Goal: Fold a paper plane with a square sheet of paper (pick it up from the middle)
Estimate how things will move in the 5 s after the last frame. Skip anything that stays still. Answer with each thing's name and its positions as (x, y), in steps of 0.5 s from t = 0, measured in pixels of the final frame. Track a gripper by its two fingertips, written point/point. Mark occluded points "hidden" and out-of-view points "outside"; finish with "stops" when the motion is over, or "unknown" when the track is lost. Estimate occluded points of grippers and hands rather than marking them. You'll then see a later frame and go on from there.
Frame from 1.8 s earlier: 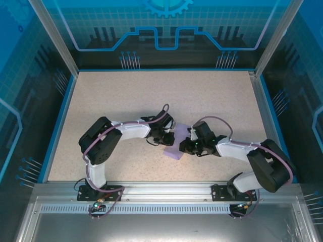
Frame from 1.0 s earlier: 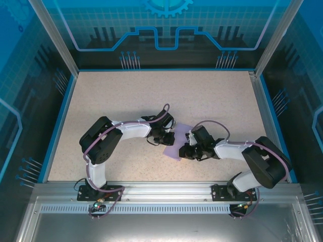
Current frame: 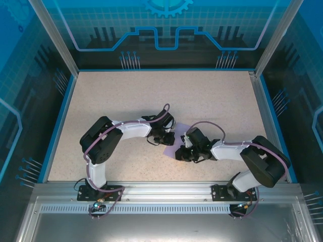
robot's right gripper: (176, 158)/(177, 158) (183, 161)/(185, 161) (180, 136)/(181, 137) (180, 138)/(181, 139) (191, 132)/(192, 133) (193, 127)/(194, 128) (190, 131)/(192, 132) (187, 140)/(191, 141) (180, 146)/(185, 148) (179, 149)/(184, 151) (176, 147)/(181, 149)

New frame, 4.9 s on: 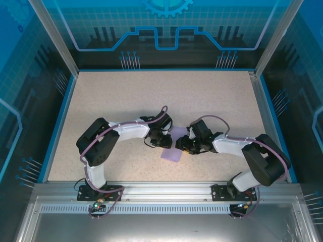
purple sheet of paper: (175, 144) (174, 143) (174, 140) (173, 134) (172, 128) (170, 121) (170, 120) (168, 123) (170, 131) (174, 139) (180, 141)
robot's left gripper: (166, 147)/(169, 147) (166, 146)/(169, 147) (163, 140)/(169, 140) (153, 135)/(162, 133) (155, 135)/(162, 131) (156, 137)/(163, 131) (158, 135)/(161, 131) (159, 134)/(159, 134) (161, 141)/(161, 141) (166, 149)/(166, 149) (171, 150)/(171, 150)
robot's right gripper: (176, 147)/(182, 149) (174, 144)/(178, 145) (176, 143)/(177, 144) (175, 134)/(175, 134) (173, 125)/(173, 125) (173, 123)/(173, 123) (173, 123)/(173, 123) (172, 126)/(172, 126) (171, 133)/(172, 134) (176, 138)/(181, 140) (185, 139)/(192, 141)

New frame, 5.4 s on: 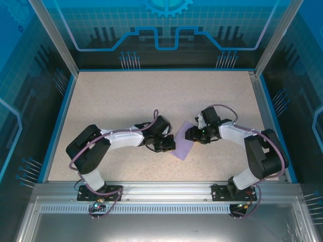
purple sheet of paper: (184, 141) (179, 143) (176, 144) (176, 143) stops
robot's left gripper: (174, 149)/(174, 149) (172, 151)/(173, 151) (172, 153)/(173, 153) (177, 150)/(178, 149) (179, 148)/(180, 148) (178, 148)/(179, 148) (177, 147)/(177, 147) (176, 148)/(176, 148) (176, 148)/(176, 148) (175, 148)/(176, 148) (175, 148)/(182, 147)
robot's right gripper: (186, 138)/(193, 140) (185, 138)/(190, 140) (181, 138)/(185, 139) stops

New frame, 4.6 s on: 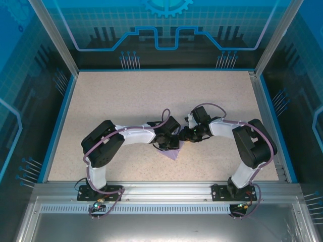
robot's left gripper: (175, 148)/(177, 148) (175, 148)/(183, 147) (173, 149)/(179, 148) (174, 149)/(174, 149) (174, 149)/(174, 149) (172, 148)/(173, 148) (172, 148)/(172, 148) (171, 149)/(172, 149) (172, 152)/(173, 152) (173, 156)/(173, 156) (173, 157)/(173, 157)
robot's right gripper: (180, 139)/(183, 140) (180, 138)/(184, 139) (180, 139)/(183, 139) (181, 138)/(183, 139) (181, 144)/(183, 145) (177, 145)/(179, 146) stops

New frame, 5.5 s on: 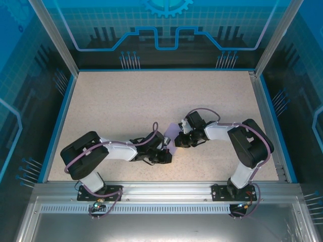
robot's left gripper: (171, 161)/(171, 161) (172, 155)/(173, 155) (168, 148)/(169, 148) (169, 146)/(169, 146) (170, 144)/(171, 144) (170, 144)/(171, 144) (170, 144)/(171, 144) (170, 144)/(170, 144) (170, 143)/(170, 143) (169, 135)/(169, 135) (169, 127)/(169, 127)
robot's right gripper: (175, 146)/(176, 146) (176, 146)/(176, 146) (175, 146)/(176, 146) (176, 146)/(176, 146) (177, 144)/(180, 145) (171, 152)/(171, 152) (167, 152)/(167, 152) (168, 154)/(168, 154) stops

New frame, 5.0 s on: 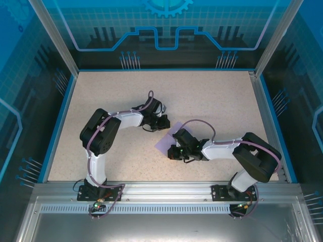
purple sheet of paper: (174, 140) (174, 142) (174, 142) (174, 142) (174, 142) (173, 140) (172, 135) (171, 129) (170, 128) (169, 126) (167, 125)
robot's left gripper: (169, 127)/(169, 127) (165, 124)/(168, 123) (158, 139)/(165, 137) (161, 143)/(168, 142) (157, 143)/(165, 142) (153, 143)/(162, 141) (150, 140)/(159, 136) (147, 142)/(156, 137) (147, 144)/(156, 137) (147, 143)/(156, 134) (150, 142)/(156, 131)
robot's right gripper: (169, 155)/(169, 155) (173, 157)/(176, 157) (178, 146)/(183, 147) (174, 145)/(180, 146) (171, 148)/(176, 148) (170, 146)/(170, 146) (169, 137)/(169, 138) (171, 129)/(171, 129) (170, 127)/(170, 127) (170, 126)/(170, 126) (169, 124)/(169, 124)

